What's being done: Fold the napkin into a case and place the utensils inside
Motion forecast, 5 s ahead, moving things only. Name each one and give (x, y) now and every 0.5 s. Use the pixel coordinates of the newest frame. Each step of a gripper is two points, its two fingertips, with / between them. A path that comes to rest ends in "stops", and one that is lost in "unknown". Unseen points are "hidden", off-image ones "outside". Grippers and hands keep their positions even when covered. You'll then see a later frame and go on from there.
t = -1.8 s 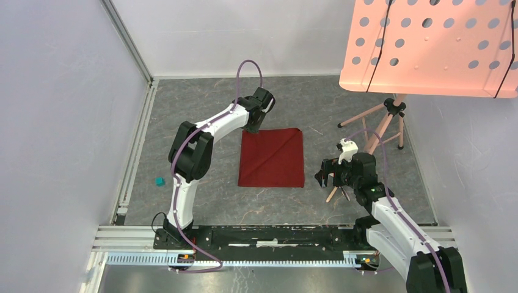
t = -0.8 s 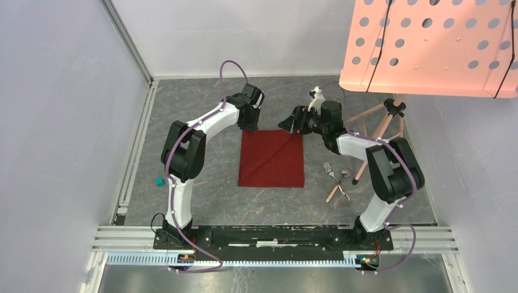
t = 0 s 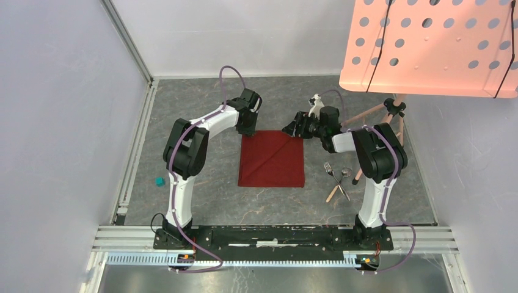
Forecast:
dark red napkin: (272, 159) (272, 159) (272, 159) (272, 159) (272, 159) (272, 159) (272, 159) (273, 159) (275, 159) (278, 159) (285, 159)
robot's left gripper: (249, 135)/(250, 135) (245, 131)/(253, 132) (250, 165)/(255, 163) (250, 172)/(255, 171) (247, 170)/(253, 169) (243, 182)/(248, 181) (240, 178)/(249, 176) (241, 181)/(245, 180) (251, 186)/(254, 185) (243, 194)/(252, 191) (239, 173)/(248, 169)
robot's right gripper: (284, 130)/(294, 130) (285, 124)/(297, 124) (266, 145)/(272, 145) (265, 148)/(271, 148) (265, 148)/(271, 148) (265, 148)/(271, 148) (264, 147)/(270, 147) (266, 143)/(274, 142) (271, 141)/(279, 139) (281, 154)/(292, 150) (296, 164)/(307, 160)

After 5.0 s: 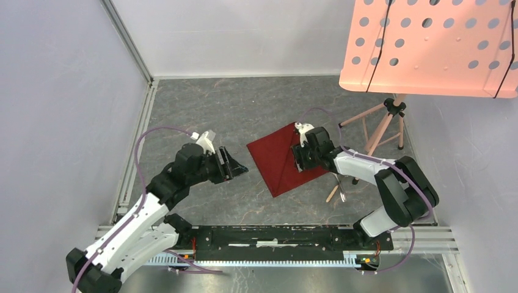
dark red napkin: (286, 159) (286, 159) (286, 159) (286, 159) (286, 159) (287, 159) (285, 159) (284, 159) (274, 161) (237, 173) (201, 188)
robot's left gripper: (237, 172)/(247, 169) (217, 166)/(232, 161) (206, 164)/(221, 159) (205, 165)/(220, 160) (205, 167)/(221, 162) (223, 168)/(237, 159) (249, 170)/(257, 159) (255, 161)/(256, 158) (251, 158)/(251, 158) (211, 157)/(211, 157) (208, 158)/(208, 158)
robot's right gripper: (295, 165)/(307, 160) (257, 181)/(268, 172) (266, 186)/(273, 181) (269, 190)/(276, 185) (271, 186)/(272, 186) (272, 185)/(272, 185) (271, 184)/(271, 184) (270, 182)/(270, 182) (266, 185)/(266, 185) (223, 196)/(223, 196) (225, 196)/(225, 196)

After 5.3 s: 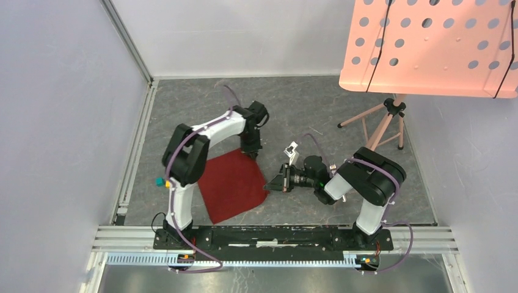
dark red napkin: (231, 185) (239, 180) (243, 177) (260, 176) (261, 176) (261, 171) (259, 169) stops
robot's left gripper: (254, 158)/(254, 158) (259, 136)/(270, 135) (235, 161)/(249, 161) (228, 163)/(241, 159) (228, 163)/(240, 158) (223, 163)/(235, 157) (219, 155)/(233, 148) (183, 150)/(197, 143) (179, 155)/(193, 147) (180, 155)/(194, 147) (192, 162)/(209, 150)
robot's right gripper: (263, 188)/(263, 188) (278, 192)/(285, 186) (272, 187)/(280, 181) (290, 169)/(303, 162) (261, 139)/(264, 137) (264, 134)/(267, 133) (265, 139)/(277, 132) (255, 199)/(265, 184) (245, 205)/(253, 192) (248, 200)/(251, 195) (254, 195)/(254, 195)

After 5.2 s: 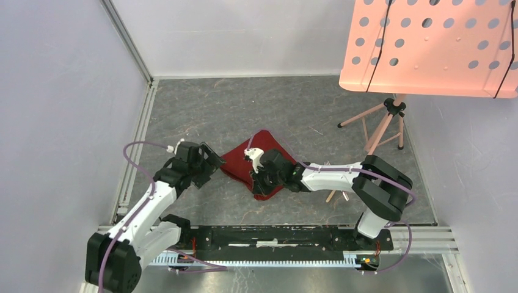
dark red napkin: (260, 164) (260, 164) (261, 164) (265, 164) (268, 163) stops
robot's left gripper: (210, 176)/(224, 161) (227, 174)/(233, 160) (228, 170)/(229, 166) (235, 155)/(235, 155) (252, 152)/(252, 152) (255, 151)/(255, 151) (254, 149)/(254, 149) (253, 147)/(265, 144) (237, 146)/(237, 146) (247, 143)/(247, 143) (249, 143)/(249, 143)
robot's right gripper: (253, 191)/(253, 191) (251, 191)/(251, 191) (252, 191)/(252, 191) (255, 190)/(255, 190) (267, 187)/(267, 187) (270, 188)/(273, 184) (271, 183)/(279, 175) (278, 175)/(278, 175) stops

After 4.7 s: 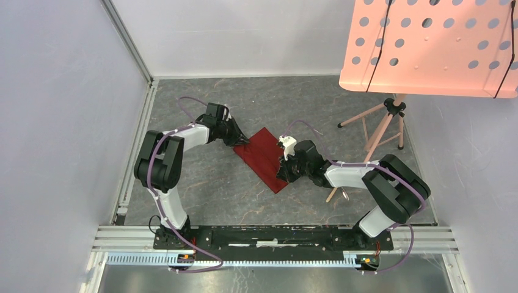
robot's left gripper: (248, 141)/(248, 141) (249, 144)/(249, 144) (249, 145)/(250, 145) (252, 141)/(256, 139) (252, 142)/(253, 140) (244, 139)/(250, 136) (242, 154)/(244, 153) (242, 152)/(246, 150) (236, 155)/(245, 152) (237, 165)/(247, 160) (249, 149)/(260, 146)
robot's right gripper: (278, 175)/(278, 175) (271, 163)/(277, 158) (261, 174)/(263, 173) (265, 181)/(267, 179) (269, 186)/(271, 184) (267, 184)/(271, 181) (269, 188)/(272, 186) (269, 191)/(273, 188) (270, 178)/(277, 172) (294, 162)/(302, 159) (281, 190)/(285, 188)

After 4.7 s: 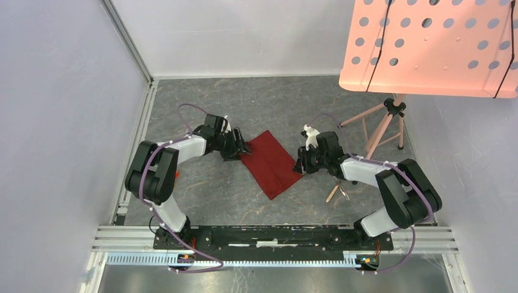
robot's left gripper: (241, 158)/(251, 153) (237, 153)/(252, 151) (261, 189)/(277, 192) (283, 197)/(294, 201) (280, 200)/(289, 203) (282, 200)/(282, 200) (282, 197)/(282, 197) (282, 197)/(282, 197) (282, 197)/(282, 197) (282, 197)/(282, 197) (283, 197)/(291, 200)
robot's right gripper: (293, 170)/(297, 168) (279, 191)/(289, 186) (304, 173)/(322, 170) (310, 175)/(328, 173) (310, 179)/(328, 176) (301, 184)/(316, 180) (290, 172)/(301, 176) (281, 172)/(289, 179) (282, 166)/(288, 170) (284, 160)/(287, 163) (287, 161)/(287, 161)

